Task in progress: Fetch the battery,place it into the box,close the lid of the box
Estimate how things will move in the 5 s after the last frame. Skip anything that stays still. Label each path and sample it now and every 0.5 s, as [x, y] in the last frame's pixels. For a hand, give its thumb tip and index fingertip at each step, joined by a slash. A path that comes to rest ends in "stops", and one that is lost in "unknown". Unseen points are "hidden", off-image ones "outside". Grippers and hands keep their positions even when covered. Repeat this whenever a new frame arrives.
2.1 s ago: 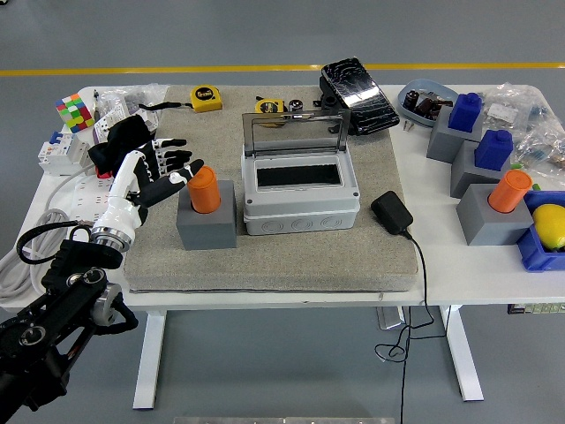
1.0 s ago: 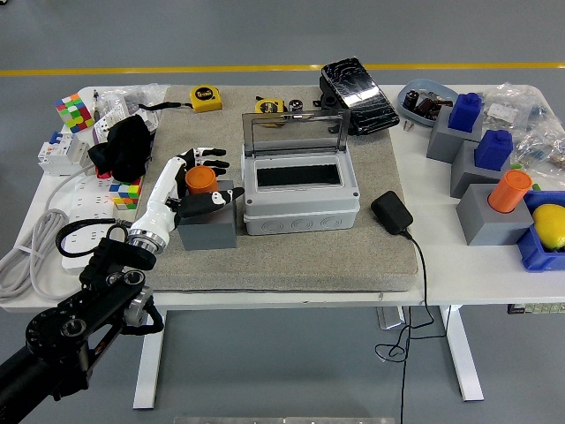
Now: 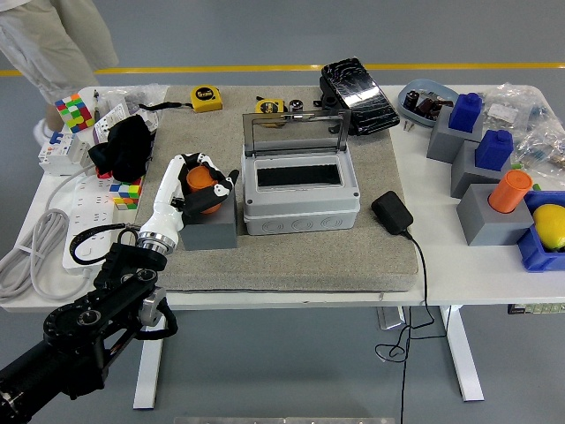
orange cylindrical battery: [204, 189] [210, 172] [268, 141] [303, 167] [290, 176] [284, 177] [283, 177] [283, 176] [283, 176] [289, 175] [312, 173]
white and black robot hand: [237, 171]/[230, 186] [246, 153]/[238, 169] [307, 143]/[296, 156] [331, 180]/[326, 172] [326, 196]/[337, 162] [328, 199]/[339, 162] [334, 188]/[343, 148] [281, 204]/[285, 162] [265, 211]/[266, 170] [283, 217]/[284, 176] [314, 222]/[317, 179]
human hand on the left: outside [77, 55]/[73, 65] [195, 34]/[196, 47] [195, 50]/[195, 65] [241, 129]/[230, 161] [256, 134]/[240, 155] [252, 132]/[241, 163] stops
human hand on the right: outside outside outside [390, 48]/[394, 69] [340, 129]/[358, 160] [334, 138]/[354, 165] stops

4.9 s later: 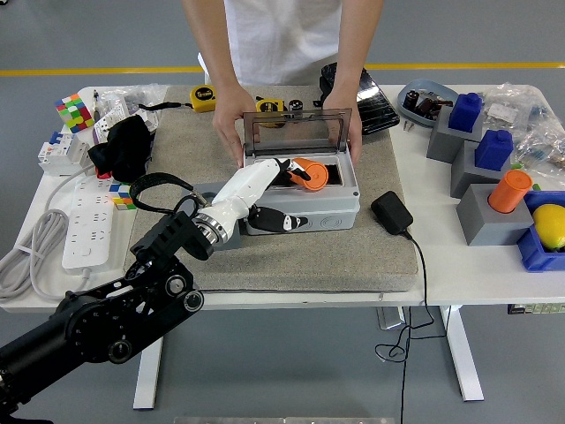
transparent box lid: [297, 132] [297, 132] [297, 132] [297, 132] [297, 132] [298, 136] [299, 145] [298, 168] stops
white and black robot hand: [307, 221]/[309, 178] [343, 227]/[348, 183] [346, 210]/[350, 164] [317, 153]/[319, 104] [291, 131]/[282, 74] [298, 165]/[294, 106] [306, 189]/[308, 133] [312, 222]/[315, 167] [288, 193]/[283, 142] [229, 136]/[208, 94] [174, 122]/[151, 94]
human hand on the right: [333, 135]/[355, 163] [334, 137]/[355, 163] [334, 137]/[355, 163] [334, 137]/[355, 163] [334, 137]/[355, 165] [334, 139]/[355, 165] [335, 138]/[355, 167] [333, 140]/[354, 166] [316, 120]/[336, 143] [275, 71]/[290, 88] outside

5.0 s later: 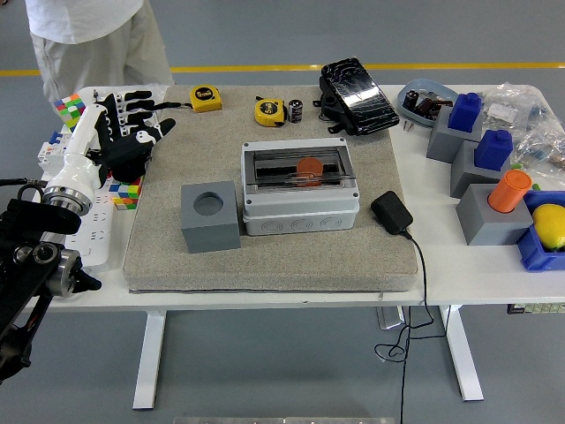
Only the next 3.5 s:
white and black robot hand: [174, 122]/[151, 94] [147, 124]/[125, 101] [130, 123]/[108, 100] [127, 125]/[106, 103] [129, 126]/[109, 104] [134, 130]/[112, 108] stops

